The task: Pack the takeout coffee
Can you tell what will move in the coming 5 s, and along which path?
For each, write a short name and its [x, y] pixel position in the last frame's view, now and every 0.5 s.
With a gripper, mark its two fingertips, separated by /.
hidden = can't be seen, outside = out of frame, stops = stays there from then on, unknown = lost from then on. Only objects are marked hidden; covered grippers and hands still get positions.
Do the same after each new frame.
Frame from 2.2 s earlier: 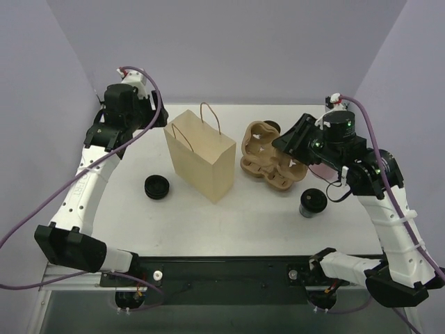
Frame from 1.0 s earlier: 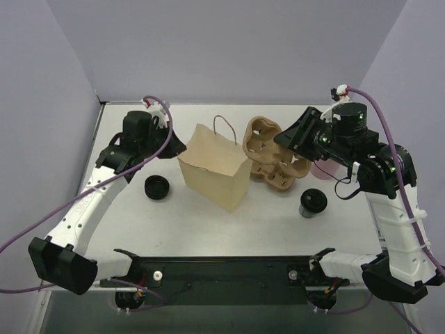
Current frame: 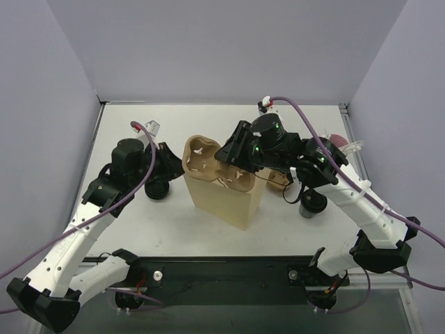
brown pulp cup carrier: [218, 164] [223, 160] [227, 157] [227, 155] [227, 156] [225, 160] [223, 158] [221, 156] [219, 154] stops
robot's left gripper: [187, 166]/[190, 166] [184, 169]/[190, 167] [184, 167]/[189, 166] [183, 166]/[189, 164] [177, 162]/[187, 159] [175, 155]/[186, 153] [180, 160]/[190, 158] [187, 162]/[189, 162] stops
robot's right gripper: [218, 156]/[226, 159] [225, 151]/[232, 155] [230, 150]/[237, 154] [230, 147]/[237, 151] [230, 148]/[237, 153] [227, 152]/[233, 157] [225, 150]/[231, 155] [223, 149]/[229, 155] [220, 147]/[226, 153] stops

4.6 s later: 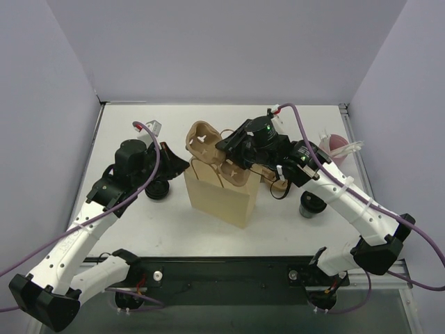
brown paper bag: [222, 188] [222, 187] [222, 187] [227, 189] [237, 194] [244, 195] [249, 195] stops
brown pulp cup carrier: [218, 153] [216, 152] [217, 155] [226, 165] [237, 175] [243, 181] [247, 184] [249, 186] [249, 189] [247, 197] hidden
robot's left gripper: [188, 163]/[188, 163] [187, 164]/[188, 164] [187, 165]/[187, 165] [187, 165]/[188, 165] [182, 166]/[189, 164] [180, 166]/[187, 165] [176, 170]/[184, 168] [175, 171]/[183, 169] [174, 173]/[182, 171] [173, 171]/[183, 170] [187, 168]/[199, 168]
robot's right gripper: [219, 146]/[224, 152] [218, 145]/[223, 151] [217, 144]/[222, 150] [229, 161]/[235, 165] [237, 168]/[244, 172] [244, 175]/[251, 178] [243, 178]/[251, 180] [251, 180]/[259, 182] [248, 185]/[257, 188] [246, 184]/[261, 188] [243, 185]/[257, 188]

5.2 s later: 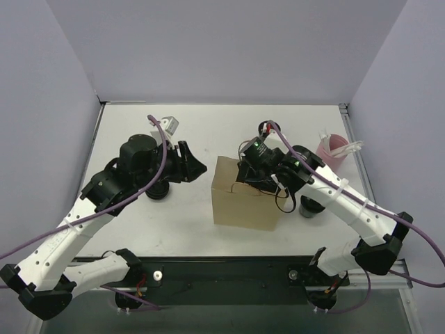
brown paper bag: [248, 194] [249, 194] [249, 194] [238, 194] [231, 196] stops
black lidded coffee cup: [312, 203] [312, 203] [312, 203] [312, 203] [312, 203] [312, 203] [312, 203] [312, 201] [305, 184] [292, 159] [274, 182]
robot's left gripper: [194, 166]/[206, 168] [205, 169]/[218, 171] [218, 164]/[219, 164] [206, 164]/[206, 164] [196, 172]/[199, 172] [188, 173]/[204, 177] [186, 173]/[203, 177] [186, 174]/[202, 178] [196, 175]/[196, 175] [200, 171]/[200, 171] [200, 172]/[200, 172]
robot's right gripper: [241, 181]/[256, 184] [250, 176]/[265, 180] [272, 177]/[287, 181] [302, 170]/[320, 177] [306, 189]/[329, 199] [306, 192]/[327, 200] [306, 196]/[324, 203] [305, 197]/[323, 204] [301, 172]/[320, 177] [294, 163]/[311, 159] [283, 187]/[295, 178]

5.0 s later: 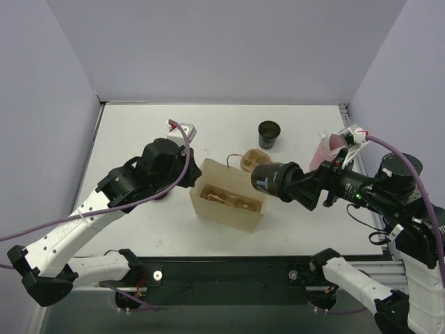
brown paper bag: [229, 195] [229, 196] [220, 190] [220, 192] [221, 196] [218, 194] stops
brown pulp cup carrier: [231, 202] [229, 202] [220, 191] [219, 190] [219, 192] [218, 192] [217, 191] stops
black lidded coffee cup: [276, 180] [256, 195] hidden hidden hidden hidden hidden hidden hidden hidden hidden
robot's left gripper: [200, 172]/[200, 172] [200, 176]/[200, 176] [195, 169]/[195, 169] [194, 185]/[194, 185] [194, 192]/[194, 192] [190, 196]/[190, 196] [186, 189]/[186, 189] [184, 193]/[184, 193] [185, 195]/[185, 195] [188, 195]/[188, 195] [189, 196]/[189, 196]
robot's right gripper: [284, 185]/[297, 176] [262, 202]/[275, 188] [235, 189]/[250, 171] [228, 208]/[238, 188] [229, 210]/[235, 189] [224, 196]/[229, 175] [227, 199]/[229, 179] [221, 199]/[220, 180] [228, 197]/[229, 179] [231, 193]/[232, 175] [234, 192]/[236, 175]

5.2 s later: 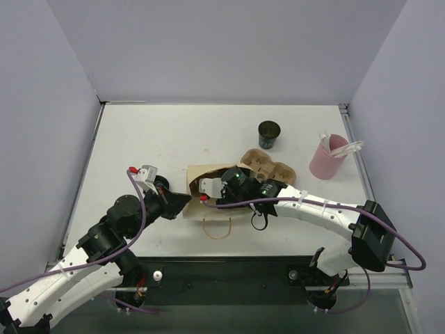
brown paper bag: [218, 191] [216, 189] [211, 187] [208, 185] [207, 182] [205, 181] [205, 179] [211, 178] [222, 178] [225, 180] [224, 184]
robot's left gripper: [190, 196]/[190, 196] [191, 196]/[191, 196] [187, 196]/[187, 196] [186, 196]/[186, 196] [186, 194]/[186, 194] [185, 193]/[185, 193] [184, 193]/[184, 193] [187, 190]/[187, 190] [190, 187]/[190, 187] [191, 189]/[191, 189] [187, 192]/[187, 192]
robot's right gripper: [234, 191]/[236, 174] [230, 187]/[232, 170] [223, 183]/[226, 166] [220, 181]/[223, 164] [217, 178]/[220, 161] [216, 177]/[220, 160] [215, 175]/[219, 159] [221, 178]/[228, 158] [230, 183]/[238, 160] [235, 190]/[244, 167] [231, 199]/[236, 181]

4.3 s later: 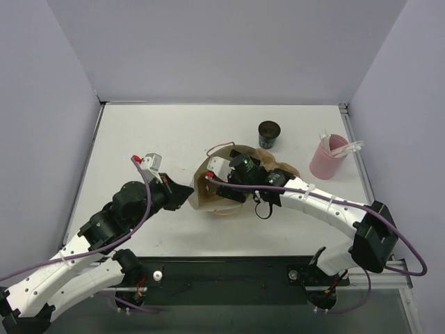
brown paper bag: [225, 178] [225, 183] [224, 187] [224, 188] [225, 186] stops
brown pulp cup carrier: [223, 186] [224, 191] [224, 195] [224, 197] [224, 198] hidden hidden hidden hidden hidden hidden
robot's left gripper: [192, 188]/[192, 188] [187, 192]/[187, 192] [188, 190]/[188, 190] [184, 188]/[191, 188] [182, 174]/[196, 175] [168, 164]/[189, 167] [147, 179]/[173, 187] [146, 192]/[172, 200] stops
robot's right gripper: [235, 188]/[243, 165] [233, 196]/[240, 175] [225, 200]/[231, 183] [222, 203]/[228, 186] [220, 185]/[230, 171] [250, 140]/[268, 132] [333, 137]/[347, 139] [338, 146]/[349, 149] [337, 146]/[346, 149] [338, 145]/[346, 147] [345, 145]/[345, 145]

